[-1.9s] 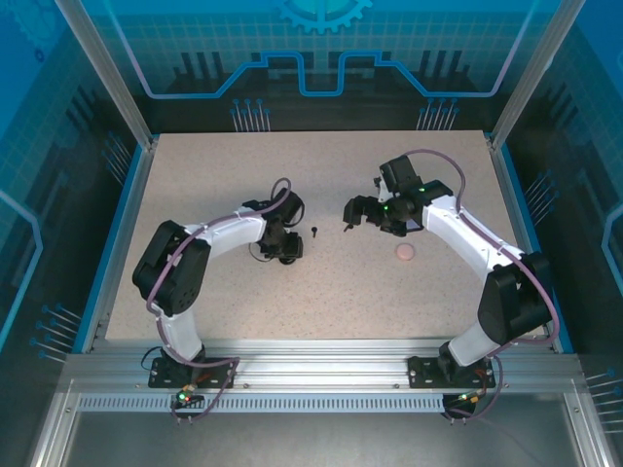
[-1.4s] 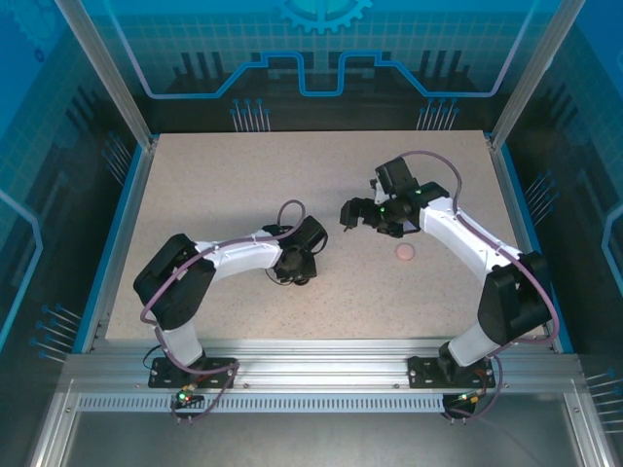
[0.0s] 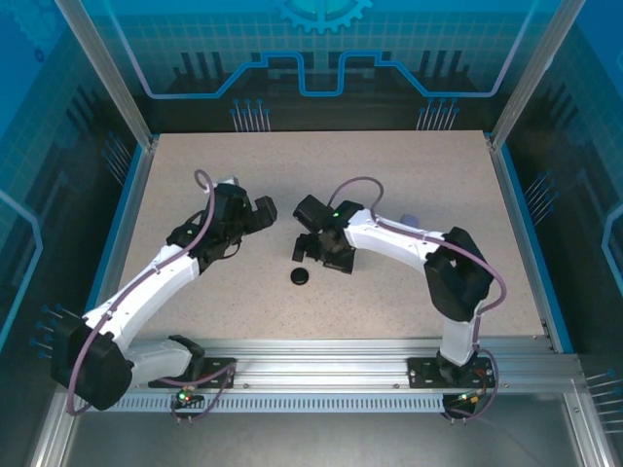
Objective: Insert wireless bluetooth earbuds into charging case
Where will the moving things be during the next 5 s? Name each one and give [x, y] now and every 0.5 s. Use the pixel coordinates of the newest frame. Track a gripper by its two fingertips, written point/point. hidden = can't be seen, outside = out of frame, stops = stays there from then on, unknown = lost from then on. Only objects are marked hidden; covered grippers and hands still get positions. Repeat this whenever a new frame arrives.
black round charging case: [300, 276] [300, 276] [300, 276] [300, 276] [301, 277] [320, 234] [324, 225] [327, 215] [327, 211] stops
robot's left gripper: [233, 217]/[266, 207] [217, 207]/[248, 192] [219, 207]/[249, 192] [222, 207]/[251, 192] [230, 211]/[252, 192] [250, 212]/[267, 196] [301, 220]/[319, 216] [312, 219]/[327, 217] [317, 213]/[327, 212] [321, 210]/[326, 209] [321, 208]/[325, 207]
robot's right gripper: [303, 254]/[336, 265] [286, 264]/[317, 274] [286, 268]/[311, 274] [292, 271]/[311, 275] [294, 271]/[309, 274] [314, 227]/[327, 234] [336, 198]/[345, 210] [327, 199]/[335, 212] [321, 202]/[328, 215] [321, 200]/[328, 214] [319, 194]/[329, 215]

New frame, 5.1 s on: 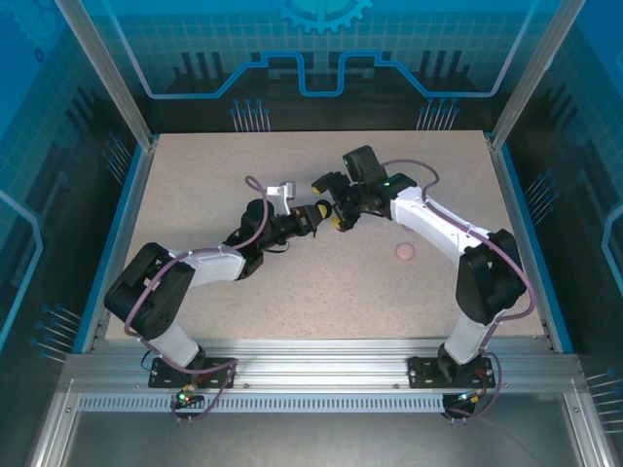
black round charging case: [323, 209] [317, 199] [318, 199] [319, 202] [318, 201] [318, 201] [318, 200] [318, 200] [318, 200] [322, 196] [331, 187]
robot's left gripper: [321, 208]/[325, 208] [318, 200]/[321, 200] [318, 197]/[320, 197] [318, 201]/[321, 201] [318, 201]/[320, 201] [318, 200]/[319, 201] [318, 199]/[320, 200] [319, 200]/[320, 201] [319, 200]/[321, 200] [313, 199]/[326, 203] [274, 174]/[300, 180]
robot's right gripper: [318, 187]/[331, 214] [356, 182]/[374, 205] [340, 203]/[359, 209] [326, 197]/[344, 199] [336, 193]/[353, 199] [337, 197]/[351, 201] [328, 200]/[341, 202] [326, 199]/[335, 201] [326, 200]/[326, 200] [330, 194]/[331, 194] [340, 186]/[341, 186]

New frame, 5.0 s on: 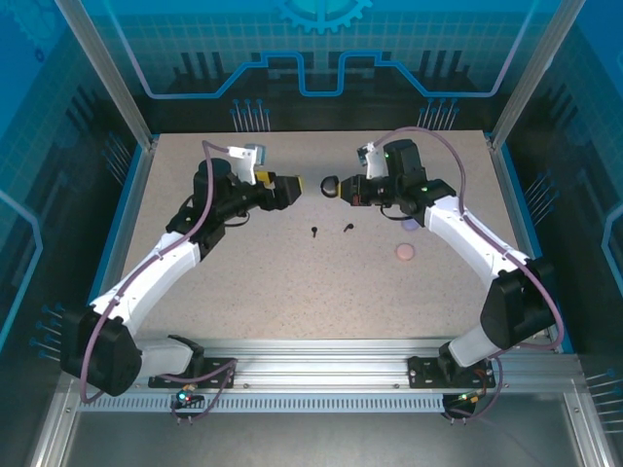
black round charging case: [331, 187] [337, 176] [338, 181] [333, 192] [324, 201] [320, 203] [319, 201] [319, 200] [319, 200] [319, 205] [311, 205]
robot's left gripper: [274, 174]/[301, 180] [264, 167]/[294, 173] [289, 178]/[312, 190] [307, 198]/[319, 206] [312, 206]/[320, 211] [314, 208]/[319, 211] [316, 208]/[319, 210] [318, 206]/[320, 208] [319, 207]/[321, 209] [317, 210]/[319, 212] [309, 210]/[311, 212]
robot's right gripper: [340, 186]/[340, 186] [348, 171]/[348, 171] [351, 175]/[352, 175] [340, 191]/[340, 191] [333, 194]/[333, 194] [328, 194]/[328, 194] [327, 193]/[328, 193] [327, 192]/[327, 191] [328, 192]/[330, 190] [331, 182]/[343, 174] [348, 170]/[365, 166]

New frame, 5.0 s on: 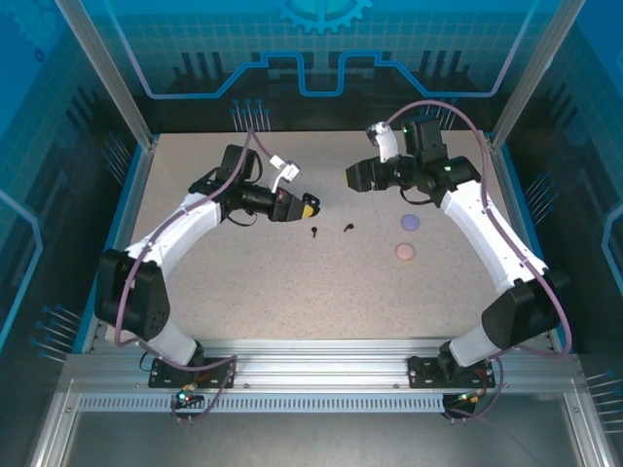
black round charging case: [311, 205] [291, 189] [277, 169] [269, 161] [260, 158] stops
robot's left gripper: [309, 210]/[311, 212] [292, 193]/[296, 196] [278, 172]/[283, 175] [270, 166]/[275, 169] [261, 161]/[266, 165] stops
robot's right gripper: [348, 170]/[365, 166] [334, 193]/[354, 195] [311, 206]/[344, 206] [305, 185]/[339, 177] [305, 201]/[332, 198] [312, 221]/[326, 221] [308, 226]/[320, 226] [309, 228]/[320, 228] [311, 227]/[319, 227] stops

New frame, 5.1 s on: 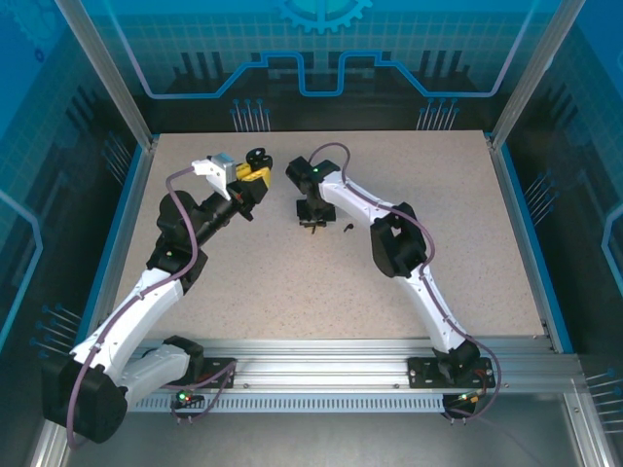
black round charging case: [259, 161] [262, 166] [294, 180] [303, 177] [312, 174] [320, 171] stops
black wireless earbud: [313, 229] [317, 201] hidden hidden hidden hidden hidden hidden hidden hidden [326, 173]
robot's left gripper: [259, 165]/[265, 168] [263, 170]/[269, 174] [294, 183]/[299, 188] [312, 182]/[318, 188] [319, 175]/[325, 181] stops
robot's right gripper: [313, 222]/[316, 222] [317, 193]/[320, 192] [340, 162]/[345, 162] [358, 146]/[364, 144] [334, 159]/[339, 156] [326, 159]/[331, 156] [324, 160]/[328, 158] [324, 161]/[328, 159] [323, 167]/[328, 164] [310, 170]/[332, 159] [337, 132]/[367, 128]

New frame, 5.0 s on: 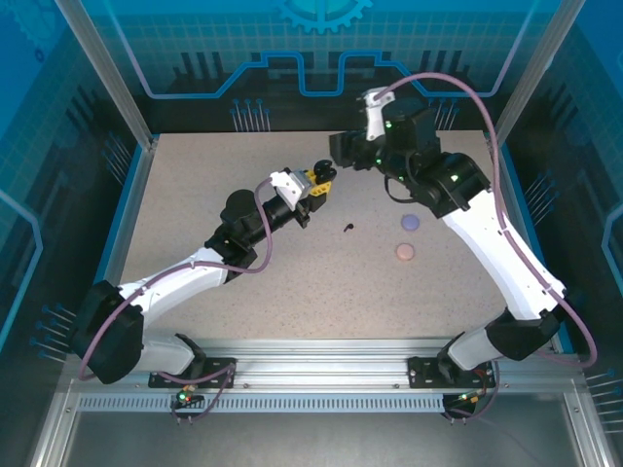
black round charging case: [324, 172] [318, 172] [312, 171] [308, 171] stops
black wireless earbud: [326, 173] [320, 173] [314, 172] [310, 172] stops
robot's left gripper: [323, 175]/[329, 181] [321, 175]/[326, 181] [312, 174]/[318, 179] [307, 173]/[313, 179] stops
robot's right gripper: [339, 131]/[369, 127] [374, 169]/[399, 178] [355, 206]/[375, 217] [331, 207]/[353, 213] [333, 215]/[355, 218] [341, 223]/[363, 225] [348, 228]/[371, 230] [345, 216]/[367, 220] [343, 217]/[359, 222] stops

